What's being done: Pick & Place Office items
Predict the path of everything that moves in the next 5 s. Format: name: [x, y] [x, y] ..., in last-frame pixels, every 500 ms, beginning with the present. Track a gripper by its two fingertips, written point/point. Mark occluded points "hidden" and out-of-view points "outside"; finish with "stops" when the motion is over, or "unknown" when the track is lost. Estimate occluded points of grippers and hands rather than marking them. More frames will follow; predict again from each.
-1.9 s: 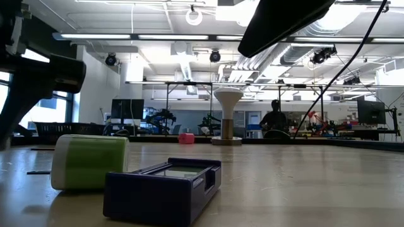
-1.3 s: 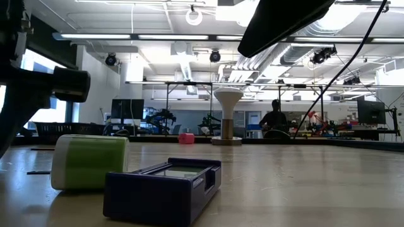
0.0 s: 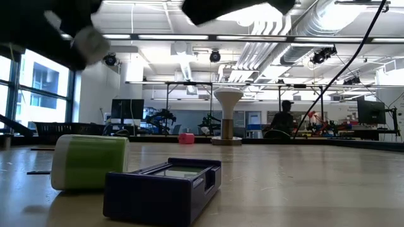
robot's left gripper: [100, 62]/[81, 69] outside outside outside outside outside outside outside outside outside outside
robot's right gripper: [186, 15]/[192, 22] outside outside outside outside outside outside outside outside outside outside

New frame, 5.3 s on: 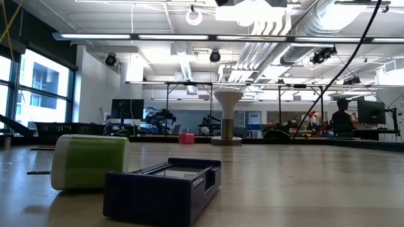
robot's left gripper: outside outside outside outside outside [137, 2]/outside outside outside outside [12, 1]/outside [27, 68]/outside

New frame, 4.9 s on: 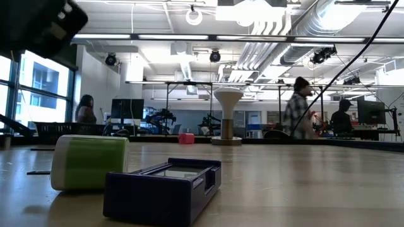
green and white charger plug: [89, 163] [106, 162] [123, 161] [134, 161] [135, 161] [144, 160] [151, 159] [158, 107] hidden hidden hidden
dark purple rectangular device: [163, 191] [166, 191] [169, 191] [171, 191] stops
robot's left gripper: outside [115, 111]/[63, 101] [114, 141]/[58, 143] [142, 122]/[93, 116] [157, 141]/[122, 144] [155, 157]/[123, 162] [153, 158]/[135, 160] [152, 141]/[135, 139] outside outside outside

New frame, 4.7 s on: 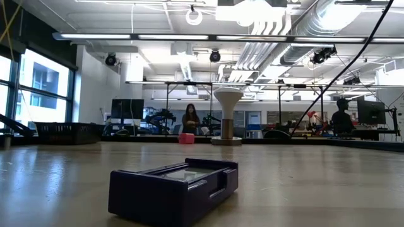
robot's left gripper: outside outside outside outside outside outside outside outside outside outside [92, 18]/outside

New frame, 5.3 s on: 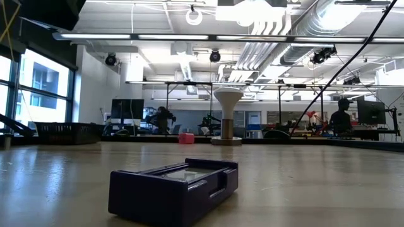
robot's left gripper: [69, 19]/outside [54, 44]/outside [39, 46]/outside outside outside outside outside outside outside outside outside
robot's right gripper: outside outside outside outside outside outside [233, 11]/[176, 26] outside/[161, 32] outside/[162, 27] [238, 58]/[165, 72] [231, 140]/[144, 116]

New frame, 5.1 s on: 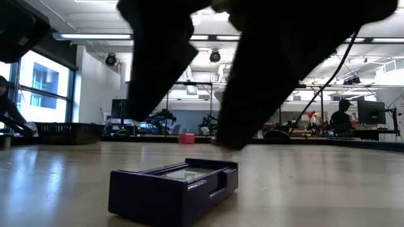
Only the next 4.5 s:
dark purple rectangular device: [173, 191] [177, 192] [169, 168] [153, 128] [138, 88] [149, 64] [158, 47] [166, 39] [170, 38] [170, 37]
robot's left gripper: outside outside outside outside [96, 86]/outside [141, 92]/[123, 18] [140, 90]/[113, 16] [157, 69]/outside [169, 44]/outside [170, 44]/outside
robot's right gripper: [225, 155]/[140, 127] [251, 216]/[173, 179] [163, 202]/[143, 180] [118, 151]/[127, 136] [142, 106]/[155, 94] [165, 85]/[177, 74] [169, 55]/[181, 47] [180, 56]/[190, 48] stops

